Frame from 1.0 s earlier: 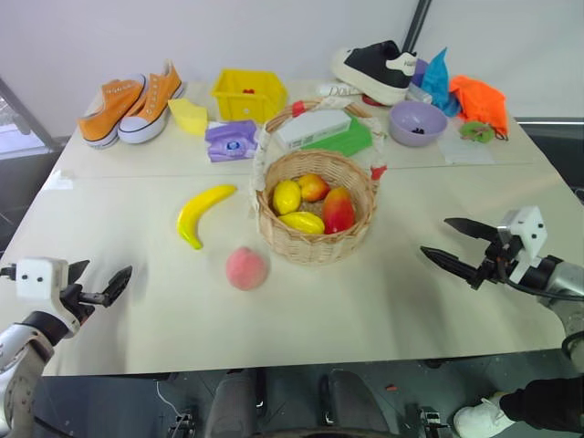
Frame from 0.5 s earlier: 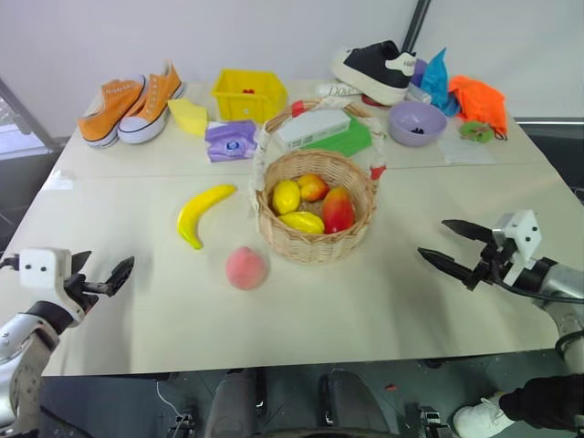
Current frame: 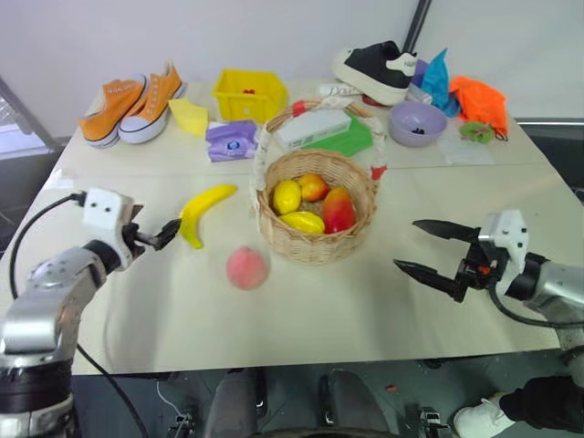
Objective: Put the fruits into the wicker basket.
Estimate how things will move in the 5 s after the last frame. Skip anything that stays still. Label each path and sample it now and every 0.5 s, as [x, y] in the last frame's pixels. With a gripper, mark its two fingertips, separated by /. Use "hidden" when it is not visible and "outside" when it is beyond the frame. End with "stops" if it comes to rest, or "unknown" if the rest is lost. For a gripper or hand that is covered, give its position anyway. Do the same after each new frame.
yellow banana: [199, 208] [199, 208] [185, 205] [203, 194] [298, 175] [314, 190] [313, 195] [313, 195] [313, 195] [313, 195] [323, 192]
pink peach: [246, 268] [246, 268] [246, 268] [246, 268] [246, 268] [246, 268] [246, 268] [250, 265] [272, 246] [309, 214] [350, 193]
left gripper: [143, 205]/[181, 219] [179, 206]/[209, 215] [170, 204]/[195, 211] [185, 192]/[207, 201] [279, 169]/[298, 182] [284, 161]/[309, 191] [229, 226]/[253, 259] [238, 245]/[263, 272] [258, 230]/[283, 255] [289, 191]/[314, 223] [293, 177]/[323, 214]
right gripper: [412, 223]/[392, 260] [360, 233]/[350, 287] [340, 233]/[330, 294] [343, 229]/[332, 287] [348, 221]/[334, 276] [349, 220]/[334, 275] [348, 224]/[338, 281] [346, 225]/[338, 281] [349, 222]/[339, 277] [362, 215]/[346, 264] [395, 196]/[375, 236]

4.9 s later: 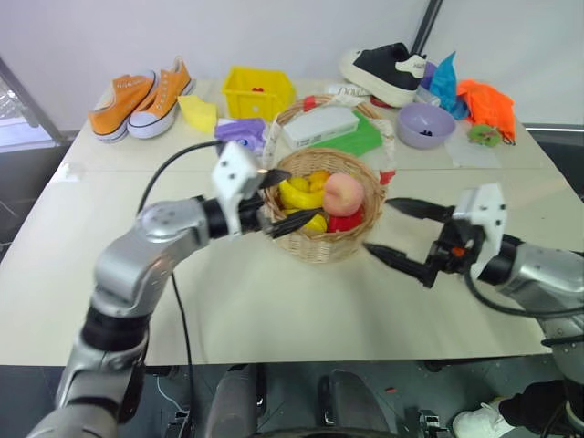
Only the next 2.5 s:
yellow banana: [313, 195] [365, 179] [417, 163] [469, 168] [497, 179] [493, 179]
pink peach: [342, 194] [382, 186] [423, 178] [476, 180] [508, 185] [500, 184]
wicker fruit basket: [317, 199] [372, 182] [428, 165] [478, 171] [504, 181] [500, 180]
left gripper: [292, 174]/[322, 210] [297, 190]/[325, 229] [303, 205]/[327, 247] [306, 210]/[329, 252] [286, 212]/[310, 249] [255, 219]/[279, 250]
right gripper: [384, 201]/[362, 243] [438, 177]/[423, 210] [491, 154]/[485, 177] [535, 162]/[530, 178] [534, 187]/[514, 206] [499, 199]/[457, 228]

